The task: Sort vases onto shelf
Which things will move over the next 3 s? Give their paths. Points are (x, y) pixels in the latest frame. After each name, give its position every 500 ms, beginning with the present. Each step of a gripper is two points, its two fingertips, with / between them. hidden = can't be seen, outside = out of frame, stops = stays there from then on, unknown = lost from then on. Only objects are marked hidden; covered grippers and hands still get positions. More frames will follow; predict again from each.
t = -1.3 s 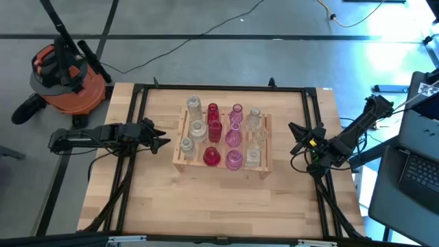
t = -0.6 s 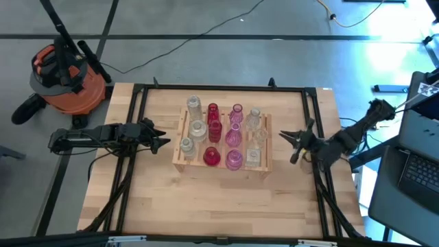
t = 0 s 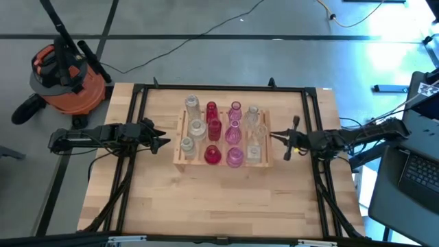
robot's right gripper: (270, 134)/(270, 134) (274, 120)/(274, 120) (272, 139)/(272, 139) stops

